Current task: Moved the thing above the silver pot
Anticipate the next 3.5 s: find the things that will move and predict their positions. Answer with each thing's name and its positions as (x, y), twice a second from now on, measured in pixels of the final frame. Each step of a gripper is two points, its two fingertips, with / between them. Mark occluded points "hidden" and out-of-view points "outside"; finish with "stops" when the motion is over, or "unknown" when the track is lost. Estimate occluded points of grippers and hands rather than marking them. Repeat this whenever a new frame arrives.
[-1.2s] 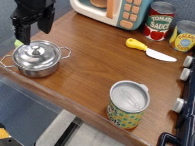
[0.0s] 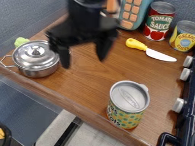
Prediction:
peas and carrots can: (128, 105) (128, 105) (127, 102) (123, 94) (115, 79) (99, 52) (86, 39) (73, 26)
black robot gripper: (66, 68)/(102, 60) (86, 102)/(124, 106) (101, 123)/(138, 130) (106, 120)/(139, 120) (109, 101)/(136, 97) (96, 69)/(118, 65) (84, 53)/(104, 48) (72, 36)/(90, 31)

